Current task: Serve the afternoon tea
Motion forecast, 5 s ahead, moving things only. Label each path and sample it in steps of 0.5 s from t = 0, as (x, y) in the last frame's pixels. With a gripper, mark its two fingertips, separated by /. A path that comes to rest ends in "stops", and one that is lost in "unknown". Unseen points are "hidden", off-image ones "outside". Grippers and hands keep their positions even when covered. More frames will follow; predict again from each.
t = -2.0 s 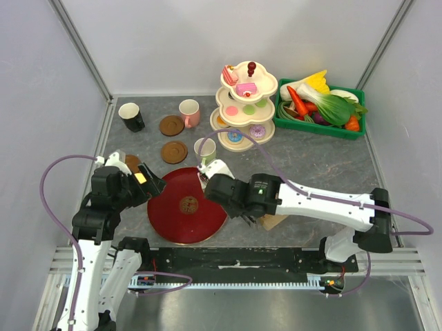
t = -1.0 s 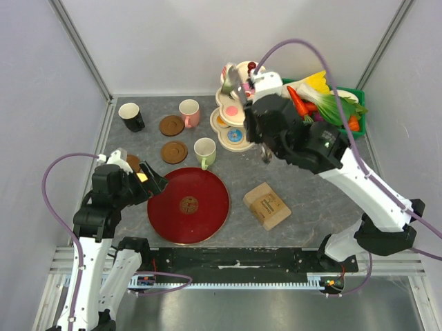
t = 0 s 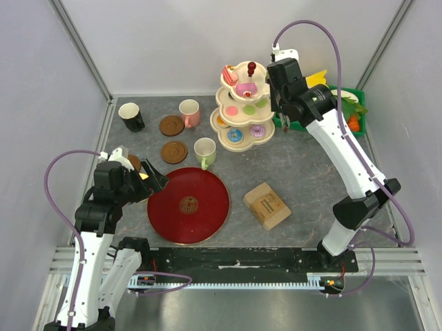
green striped cake slice: (271, 74) hidden hidden hidden (263, 76) hidden (262, 77) stops
metal tongs: (278, 94) (271, 96) (268, 92) (268, 93) (273, 98) (266, 101) (281, 95) (303, 139) (307, 183) (306, 197) (307, 198)
robot's left gripper: (147, 188)/(167, 178) (144, 188)/(165, 178) (144, 188)/(165, 178) (144, 188)/(165, 178) (144, 188)/(165, 178) (144, 188)/(164, 178) (144, 188)/(164, 178) (146, 188)/(166, 178) (153, 190)/(172, 179) (155, 190)/(175, 180) (170, 184)/(189, 175)
robot's right gripper: (278, 101)/(285, 100) (272, 106)/(279, 104) (265, 103)/(277, 100) (265, 101)/(277, 99) (270, 109)/(280, 107) (264, 112)/(274, 110) (274, 103)/(285, 101) (298, 144)/(310, 144) (305, 186)/(317, 189) (297, 189)/(319, 197) (300, 171)/(323, 179)

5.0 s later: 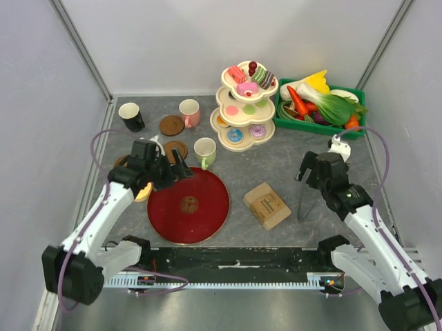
light green mug: (205, 152) (205, 152) (206, 150) (206, 149) (208, 145) (187, 130) (168, 139) (168, 141) stops
robot's left gripper: (173, 184)/(193, 175) (187, 169)/(207, 164) (195, 164)/(212, 161) (206, 162)/(211, 161) (206, 154)/(209, 153) (186, 137)/(189, 136) (166, 146)/(169, 145) (168, 149)/(171, 148) (159, 155)/(178, 148) (147, 138)/(167, 128) (133, 131)/(149, 121)
robot's right gripper: (300, 171)/(323, 178) (295, 170)/(318, 176) (291, 172)/(313, 176) (291, 172)/(312, 177) (291, 172)/(313, 177) (292, 173)/(314, 177) (291, 173)/(313, 178) (292, 173)/(314, 178) stops

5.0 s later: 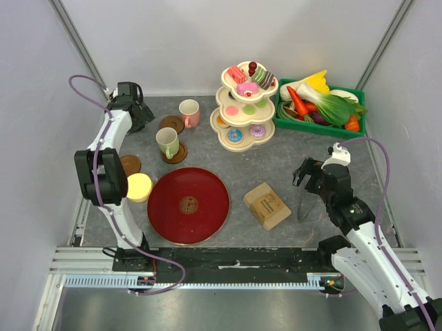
black mug: (132, 117) (132, 117) (132, 117) (132, 117) (132, 117) (133, 117) (129, 127) (123, 143) (123, 154) stops
robot's left gripper: (133, 131)/(149, 120) (133, 127)/(147, 119) (133, 127)/(144, 121) (134, 126)/(141, 123) (136, 125)/(140, 123) (137, 124)/(139, 123) (132, 129)/(134, 128) (123, 144)/(126, 142) (123, 160)/(125, 158) (122, 161)/(129, 156) (116, 159)/(134, 144)

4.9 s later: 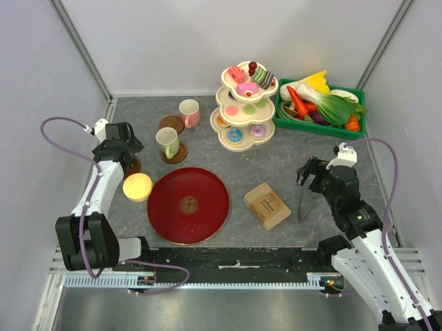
pink mug: (190, 113) (190, 113) (190, 113) (190, 113) (190, 113) (187, 109) (178, 100) (169, 108) (169, 113) (169, 116) (169, 117)
robot's left gripper: (117, 162)/(134, 147) (152, 115)/(174, 107) (177, 113)/(198, 112) (181, 123)/(199, 124) (188, 124)/(193, 124) (187, 122)/(188, 123) (176, 108)/(178, 108) (165, 116)/(167, 116) (169, 123)/(170, 123) (166, 126)/(174, 124) (161, 126)/(180, 122)

